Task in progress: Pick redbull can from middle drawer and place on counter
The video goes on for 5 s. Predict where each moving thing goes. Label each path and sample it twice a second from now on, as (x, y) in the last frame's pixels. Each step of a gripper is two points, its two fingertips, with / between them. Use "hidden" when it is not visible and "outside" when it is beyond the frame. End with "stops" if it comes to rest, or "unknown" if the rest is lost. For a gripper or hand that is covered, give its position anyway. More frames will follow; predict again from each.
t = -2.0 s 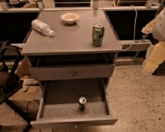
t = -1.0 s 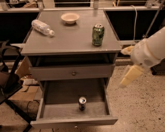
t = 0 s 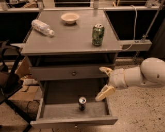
blue and silver Red Bull can: (82, 104) (82, 104) (82, 104) (82, 104) (82, 104) (82, 104) (82, 104) (83, 99) (89, 92) (94, 74) (95, 50)
robot gripper with yellow fingers: (100, 69)/(96, 100) (98, 71)/(95, 101) (93, 76)/(90, 104) (88, 81)/(87, 107) (85, 86)/(85, 111) (82, 91)/(82, 112) (78, 98)/(77, 108) (79, 94)/(78, 101) (85, 85)/(83, 92) (90, 65)/(87, 73) (91, 40)/(86, 47)

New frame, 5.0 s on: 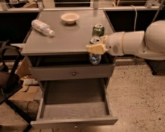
blue and silver Red Bull can: (95, 50) (83, 36) (66, 29) (54, 32) (49, 33) (53, 32) stops
robot gripper with yellow fingers: (91, 40)/(86, 47) (77, 26)/(72, 32) (60, 20)/(55, 25) (48, 23)/(44, 28) (43, 24)/(39, 29) (49, 24)/(45, 29) (51, 23)/(47, 28) (51, 23)/(47, 28) (51, 21)/(45, 30) (52, 19)/(43, 32) (53, 15)/(42, 30)

